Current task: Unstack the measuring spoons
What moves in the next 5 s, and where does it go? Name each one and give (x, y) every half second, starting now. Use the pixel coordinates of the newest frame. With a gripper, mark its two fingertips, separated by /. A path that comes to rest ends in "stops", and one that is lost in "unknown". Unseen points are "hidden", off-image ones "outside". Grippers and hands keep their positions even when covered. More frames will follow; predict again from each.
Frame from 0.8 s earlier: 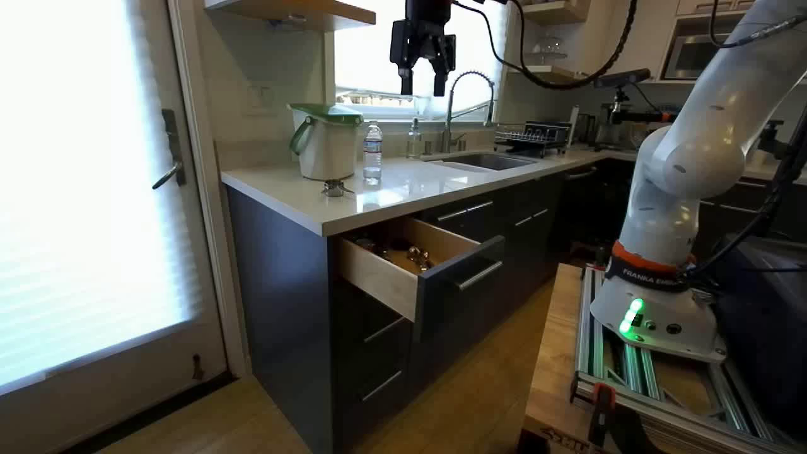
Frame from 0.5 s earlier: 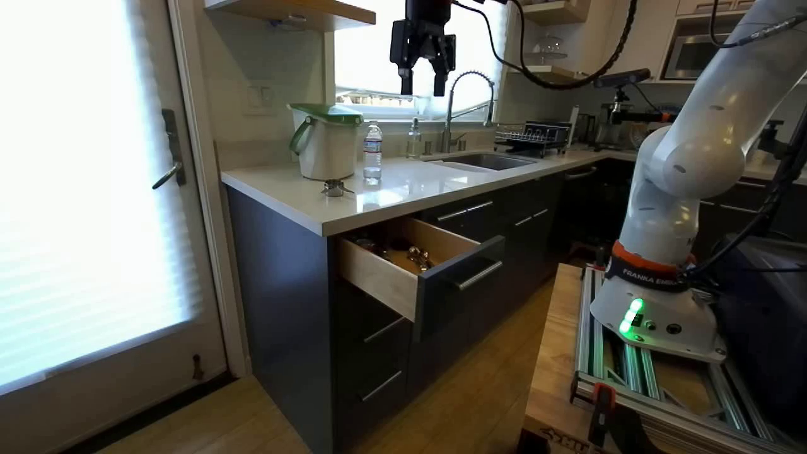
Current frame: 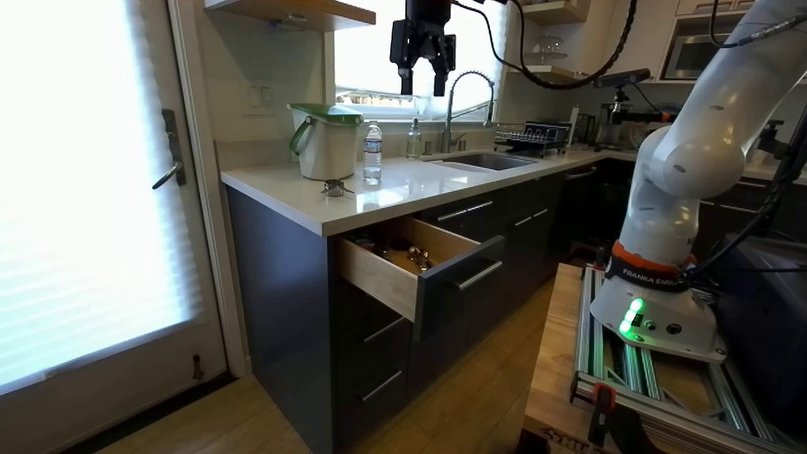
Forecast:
gripper: (438, 96)/(409, 95) (416, 105)/(385, 106) (394, 143)/(364, 146) (382, 162)/(354, 167) (374, 171)/(346, 175) (370, 178)/(347, 181) (364, 181)/(342, 184) (361, 183)/(340, 187) (359, 186)/(340, 190) (354, 191)/(344, 192) (351, 190)/(345, 191)

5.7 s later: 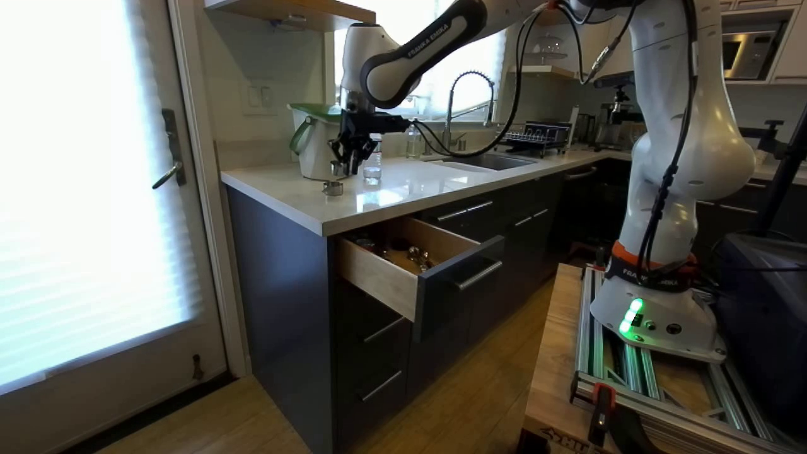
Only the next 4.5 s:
small metal measuring cup: (340, 168) (363, 167) (373, 178) (374, 183) stops
gripper: (354, 172)/(348, 173) (375, 171)/(369, 172) (386, 181)/(379, 182) (383, 184)/(376, 185) (379, 187)/(372, 187) (378, 188)/(368, 188) (387, 184)/(360, 186) (387, 179)/(356, 180) (389, 157)/(359, 156) (419, 138)/(392, 138)

